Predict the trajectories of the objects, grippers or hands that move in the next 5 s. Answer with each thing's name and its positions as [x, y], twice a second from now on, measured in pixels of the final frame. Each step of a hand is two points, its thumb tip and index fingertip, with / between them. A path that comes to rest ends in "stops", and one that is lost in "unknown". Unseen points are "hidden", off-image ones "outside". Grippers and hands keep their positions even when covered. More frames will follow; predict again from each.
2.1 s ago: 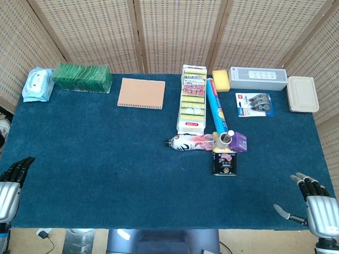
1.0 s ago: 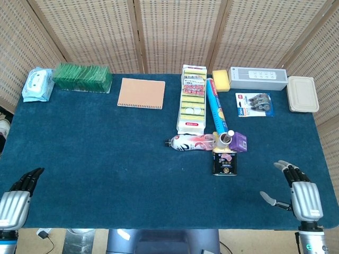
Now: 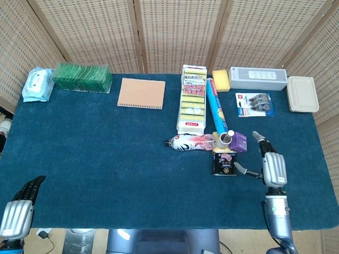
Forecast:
left robot hand: [30, 188]/[45, 176] [32, 189]/[47, 177] [34, 190]/[49, 178] [35, 191]/[50, 179] [35, 191]/[51, 180] stops
right robot hand: [235, 163]/[253, 132] [223, 155]/[243, 125] [221, 152]/[236, 121] [219, 152]/[231, 123] [223, 149]/[231, 127] [223, 146]/[228, 130] [222, 145]/[227, 131] [224, 144]/[227, 132] [222, 143]/[225, 134] [221, 142]/[224, 133] [221, 141]/[225, 132]

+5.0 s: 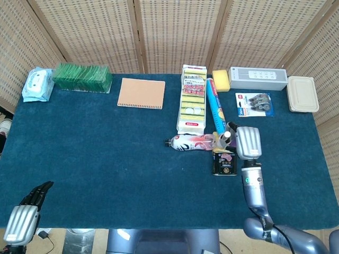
clear test tube with white cap: [225, 138] [228, 135] [235, 130] [240, 130] [247, 134] [251, 140] [257, 145] [253, 156] [242, 171] [234, 178] [230, 164]
left robot hand: [37, 193]/[52, 182] [35, 193]/[50, 182] [35, 193]/[51, 182] [35, 194]/[50, 183] [33, 194]/[49, 183] [31, 194]/[47, 183] [30, 194]/[45, 182] [29, 194]/[45, 183] [30, 195]/[46, 184] [31, 195]/[47, 184] [35, 196]/[50, 186]
right robot hand: [221, 141]/[225, 132] [226, 138]/[229, 129] [231, 134]/[235, 126] [234, 135]/[240, 128] [240, 136]/[247, 131] [244, 139]/[252, 135] [249, 144]/[258, 140] [245, 155]/[254, 152] [234, 171]/[242, 168] [225, 176]/[233, 176] [221, 163]/[228, 162]

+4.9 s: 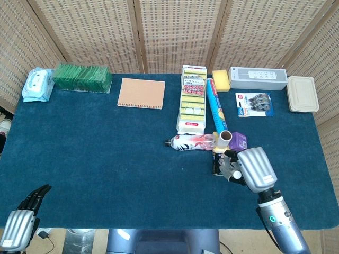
clear test tube with white cap: [230, 169] [228, 145] [223, 134] [227, 132] [225, 133] [223, 135] stops
right robot hand: [221, 168]/[228, 167] [219, 143]/[225, 141] [215, 132]/[221, 129] [220, 132]/[225, 129] [218, 132]/[223, 129] [217, 134]/[221, 130] [215, 135]/[218, 130] [216, 136]/[220, 131] [218, 136]/[218, 126] [219, 139]/[218, 115] [226, 137]/[225, 109]

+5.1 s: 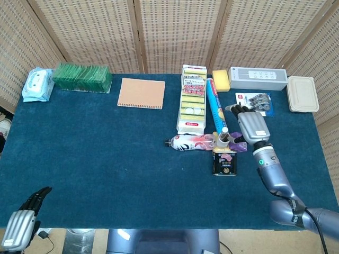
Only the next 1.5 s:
left robot hand: [35, 198]/[51, 187] [35, 197]/[52, 186] [34, 194]/[50, 183] [31, 192]/[47, 180]
right robot hand: [228, 137]/[226, 108] [244, 148]/[242, 117] [256, 168]/[255, 137] [258, 180]/[258, 149]

